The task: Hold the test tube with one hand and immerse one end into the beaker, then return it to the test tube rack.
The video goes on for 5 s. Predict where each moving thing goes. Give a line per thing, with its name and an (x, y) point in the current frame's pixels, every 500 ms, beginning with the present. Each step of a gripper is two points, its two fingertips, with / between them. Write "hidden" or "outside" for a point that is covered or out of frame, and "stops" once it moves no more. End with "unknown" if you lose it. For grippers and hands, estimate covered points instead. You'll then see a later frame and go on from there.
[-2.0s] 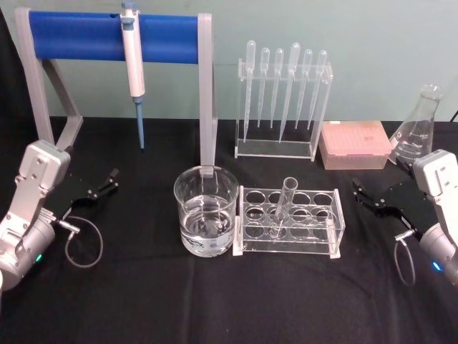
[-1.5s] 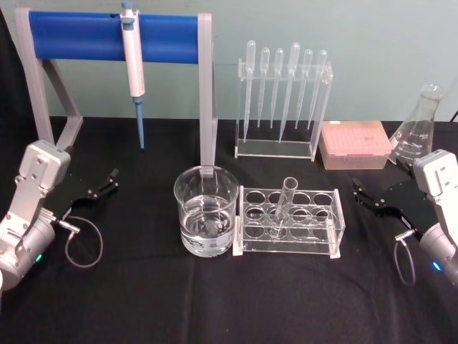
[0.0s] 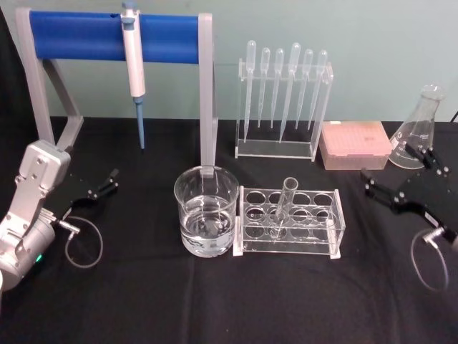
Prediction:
glass test tube: (283, 209) (283, 209) (283, 209) (283, 209) (283, 209) (283, 209) (283, 208) (283, 208) (286, 192) (289, 176) (295, 157)
robot's right gripper: (364, 176)/(406, 150) (338, 241)/(369, 200) (298, 243)/(325, 198) (274, 222)/(301, 182) (264, 216)/(291, 177) (263, 216)/(290, 178) (269, 207)/(285, 184) (275, 200)/(282, 191) (275, 194)/(282, 185) (279, 163)/(286, 154) (289, 138)/(295, 129)

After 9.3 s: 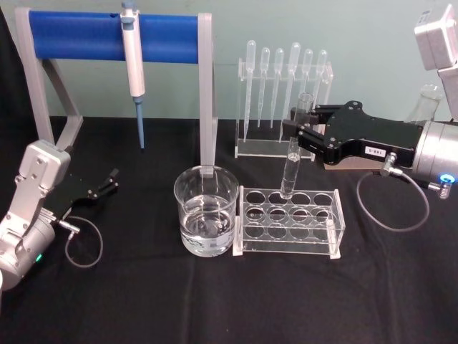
glass test tube: (296, 147) (296, 147) (296, 147) (296, 147) (296, 147) (296, 147) (296, 147) (296, 147) (288, 140) (269, 123) (237, 128)
robot's right gripper: (287, 130)/(293, 121) (287, 130)/(293, 121) (287, 130)/(293, 121) (287, 130)/(293, 121) (287, 130)/(293, 121) (287, 130)/(293, 121) (287, 130)/(293, 121) (287, 130)/(293, 121) (287, 130)/(293, 121) (272, 108)/(279, 98) (215, 109)/(221, 100)

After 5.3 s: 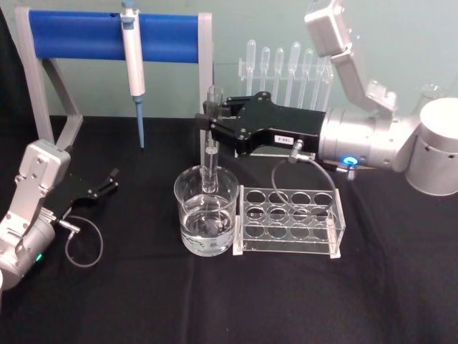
glass test tube: (213, 140) (212, 165) (211, 186) stops
robot's right gripper: (201, 125)/(207, 116) (201, 160)/(207, 152) (201, 173)/(206, 164) stops

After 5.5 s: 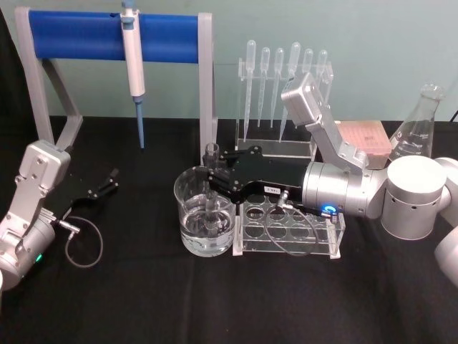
glass test tube: (211, 188) (211, 188) (211, 188) (211, 188) (211, 188) (211, 181) (212, 167) (238, 133) (262, 136) (277, 159) (291, 182)
robot's right gripper: (201, 175)/(206, 166) (201, 175)/(206, 166) (201, 175)/(206, 166) (201, 175)/(206, 166) (201, 175)/(206, 166) (201, 175)/(206, 166) (202, 152)/(207, 142) (224, 107)/(230, 97) (282, 125)/(288, 115) (291, 154)/(297, 144) (285, 169)/(291, 160)

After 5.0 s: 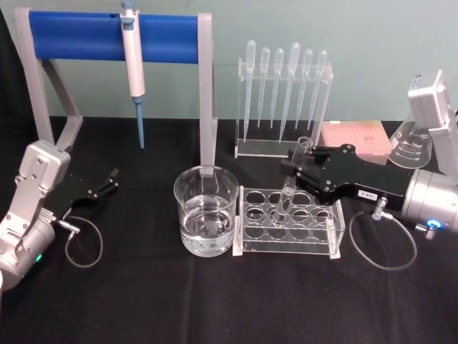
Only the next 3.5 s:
glass test tube: (291, 182) (289, 194) (286, 200) (286, 204) (288, 208) stops
robot's right gripper: (285, 169)/(291, 160) (284, 183)/(289, 174) (279, 188)/(285, 179) (278, 190)/(284, 181) (273, 195)/(286, 175) (288, 141)/(320, 108) (368, 127)/(413, 115) (372, 141)/(417, 131)

